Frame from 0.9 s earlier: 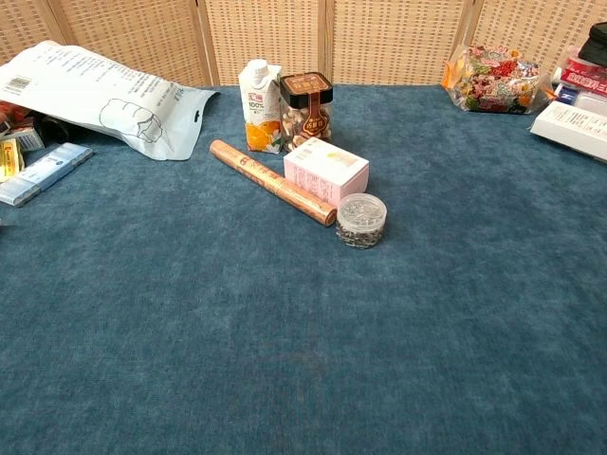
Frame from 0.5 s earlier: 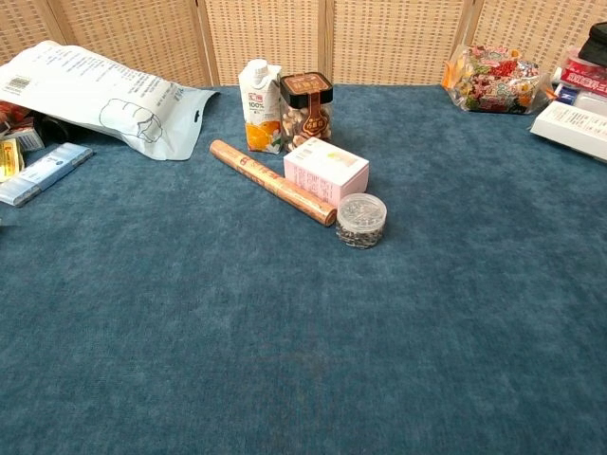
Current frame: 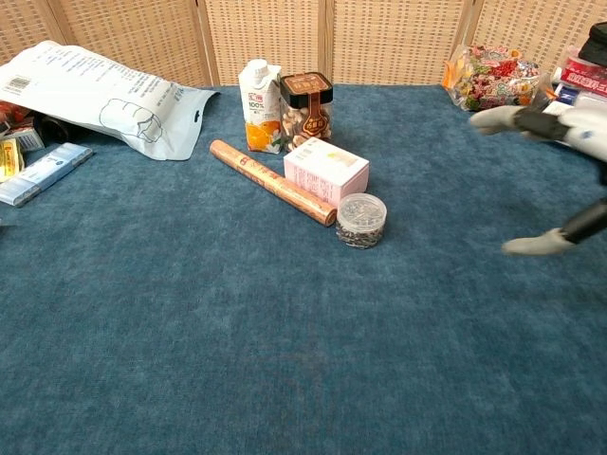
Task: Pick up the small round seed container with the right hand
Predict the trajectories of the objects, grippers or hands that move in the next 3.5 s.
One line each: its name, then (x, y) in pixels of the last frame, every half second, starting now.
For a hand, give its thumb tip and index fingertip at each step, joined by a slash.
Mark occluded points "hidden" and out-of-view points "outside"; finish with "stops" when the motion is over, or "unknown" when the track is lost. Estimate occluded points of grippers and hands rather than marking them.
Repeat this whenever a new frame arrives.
small round clear seed container: (361, 221) (361, 221) (361, 221) (361, 220) (358, 224) (363, 212) (377, 118) (378, 19)
right robot hand: (505, 247)/(471, 120) (405, 261)/(386, 156) (386, 251)/(377, 152) (368, 246)/(372, 150) (351, 247)/(365, 155) (350, 234)/(366, 155) (359, 145)/(376, 85) (356, 50)/(377, 0)

